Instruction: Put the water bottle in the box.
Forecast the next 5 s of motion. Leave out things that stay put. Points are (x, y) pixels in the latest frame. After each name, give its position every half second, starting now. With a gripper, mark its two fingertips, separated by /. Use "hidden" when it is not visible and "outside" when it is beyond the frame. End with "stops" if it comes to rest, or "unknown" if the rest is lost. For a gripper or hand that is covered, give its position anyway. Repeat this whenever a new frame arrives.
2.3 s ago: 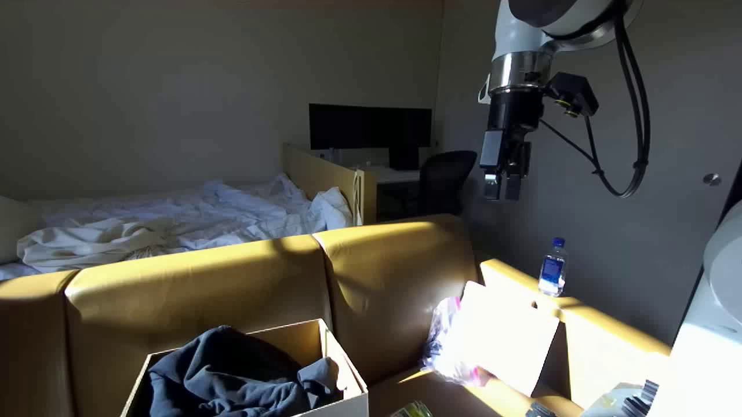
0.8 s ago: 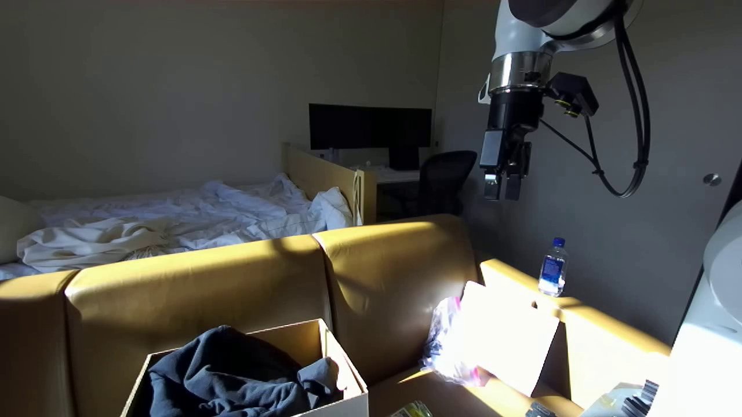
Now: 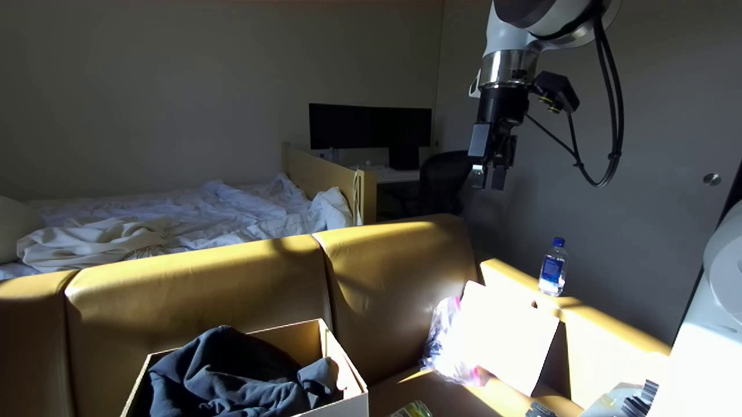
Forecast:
gripper: (497, 190)/(479, 190) (502, 160)/(487, 159) (538, 130)/(520, 134) (590, 142)/(564, 149) (586, 153)/(560, 158) (600, 196)/(572, 199) (592, 226)/(565, 225) (578, 235)/(552, 234) (577, 245)/(550, 246) (569, 249)/(549, 250) (564, 245)/(555, 246)

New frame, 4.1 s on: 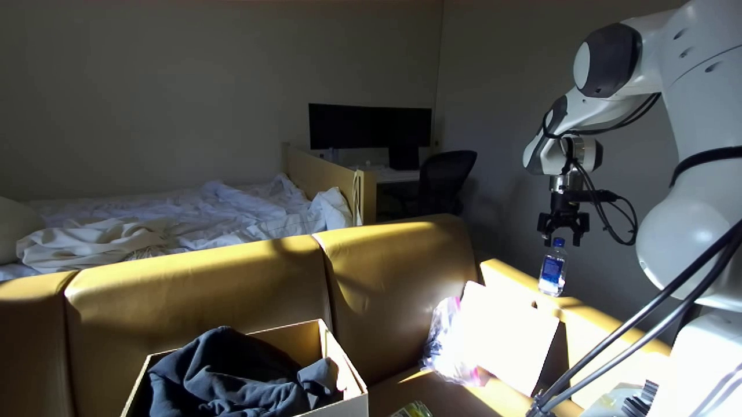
clear water bottle with blue cap: (553, 270) (558, 266) (563, 262) (559, 250) (512, 217) (467, 197) (442, 205) (428, 215) (419, 230) (412, 249) (409, 264)
gripper: (576, 246)/(549, 247) (567, 249)/(550, 250) (566, 244)/(556, 245) (571, 229)/(561, 231) (518, 193)/(509, 196) (471, 165)/(462, 168) (447, 177)/(438, 180) (436, 187)/(428, 188) (431, 201)/(425, 201) (424, 220)/(417, 222) (418, 236)/(412, 238)

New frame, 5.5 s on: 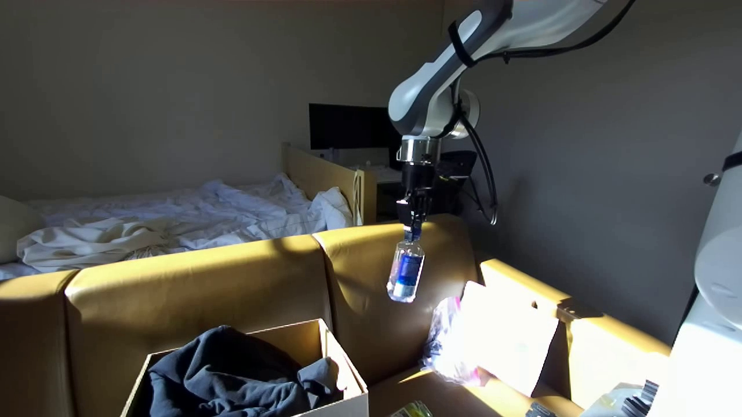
clear water bottle with blue cap: (406, 268) (360, 283) (300, 313) (273, 342) (284, 352) (286, 345) (290, 338) (296, 342) (304, 347) stops
gripper: (416, 238)/(410, 241) (378, 253)/(372, 256) (301, 283)/(296, 286) (273, 304)/(268, 307) (288, 319)/(283, 323) (287, 313)/(283, 318) (289, 300)/(286, 306) (293, 315)/(288, 320) (278, 312)/(268, 324) (283, 274)/(269, 288) (304, 221)/(283, 231)

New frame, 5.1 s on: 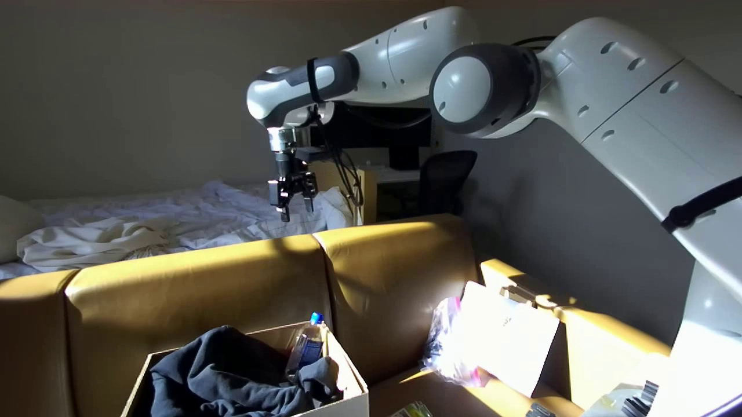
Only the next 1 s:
gripper: (309, 213)/(287, 222) (350, 160)/(323, 165) (396, 134)/(365, 137)

